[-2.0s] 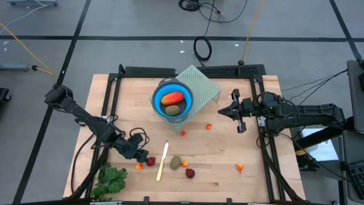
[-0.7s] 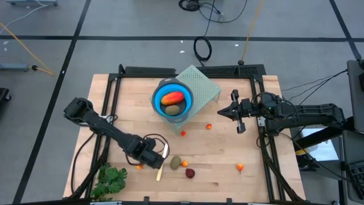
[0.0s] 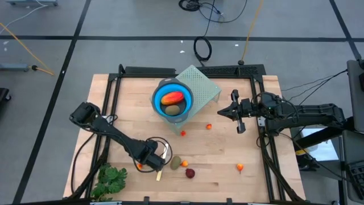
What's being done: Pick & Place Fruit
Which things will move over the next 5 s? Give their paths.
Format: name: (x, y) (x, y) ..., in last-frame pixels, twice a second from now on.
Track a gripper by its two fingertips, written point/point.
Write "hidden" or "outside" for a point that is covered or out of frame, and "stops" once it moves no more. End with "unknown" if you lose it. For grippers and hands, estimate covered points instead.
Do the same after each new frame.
dark red pomegranate: hidden hidden hidden hidden hidden hidden hidden (138, 142) (146, 141) (154, 138) (157, 134)
left gripper: (154, 157)/(147, 166) (154, 157)/(148, 166) (153, 157)/(148, 165) (153, 156)/(147, 164) (148, 152)/(143, 160) (139, 144)/(134, 153) (135, 141)/(131, 150) (139, 140)/(134, 148) (149, 137)/(145, 146) (156, 133)/(154, 143) (159, 128)/(158, 139)

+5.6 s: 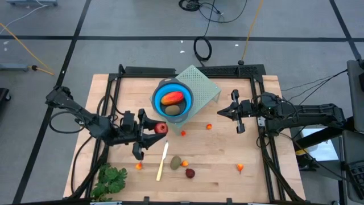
dark red pomegranate: (161, 129) (155, 115) (149, 101) (148, 92) (146, 88) (142, 80) (139, 72) (141, 68) (142, 68) (150, 73) (163, 76)
left gripper: (163, 122)/(164, 134) (155, 111)/(159, 118) (147, 99)/(154, 102) (146, 92)/(153, 93) (142, 88)/(151, 88) (137, 80)/(148, 81) (133, 71)/(145, 74) (135, 65)/(147, 72) (136, 65)/(147, 73) (144, 70)/(155, 77) (158, 73)/(168, 80)

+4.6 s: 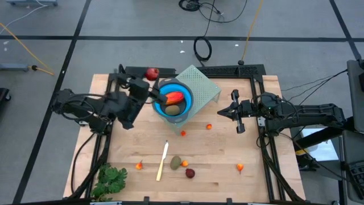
dark red pomegranate: (152, 74) (166, 77) (169, 83) (168, 91) (168, 100) hidden hidden hidden hidden hidden hidden
left gripper: (146, 71)/(158, 78) (160, 74)/(171, 81) (167, 78)/(172, 87) (168, 86)/(170, 96) (168, 95)/(169, 105) (166, 98)/(164, 108) (164, 98)/(162, 109) (165, 96)/(162, 110) (163, 94)/(160, 108) (162, 91)/(158, 105) (158, 98)/(153, 112)

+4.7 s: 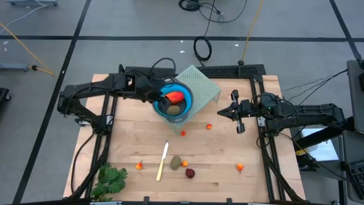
left gripper: (161, 90)/(158, 104) (156, 103)/(151, 116) (151, 116)/(144, 129) (148, 127)/(141, 139) (145, 136)/(139, 149) (145, 143)/(139, 155) (142, 151)/(134, 162) (143, 155)/(135, 165) (144, 159)/(136, 168) (144, 161)/(136, 170) (143, 163)/(137, 169)

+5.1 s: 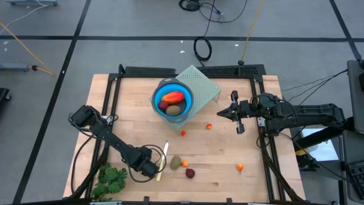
small orange-red fruit: hidden hidden hidden hidden (154, 145) (156, 142) (160, 140) (163, 138) (170, 131) (173, 112) (173, 99)
left gripper: (142, 163)/(137, 169) (142, 163)/(138, 169) (143, 161)/(139, 166) (146, 151)/(143, 157) (152, 144)/(149, 150) (157, 139)/(155, 146) (160, 136)/(159, 143) (163, 135)/(162, 142) (170, 127)/(170, 135) (174, 109)/(174, 116) (174, 95)/(174, 103)

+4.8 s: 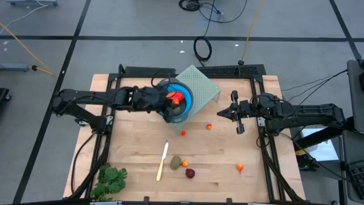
small orange-red fruit: (175, 101) (171, 95) (168, 96) hidden hidden hidden (163, 92) stops
left gripper: (176, 98)/(176, 105) (171, 92)/(171, 99) (168, 92)/(168, 99) (166, 91)/(166, 98) (164, 91)/(164, 97) (164, 88)/(163, 99) (165, 84)/(164, 96) (166, 82)/(165, 95) (164, 82)/(165, 96) (164, 85)/(165, 100) (164, 98)/(165, 112)

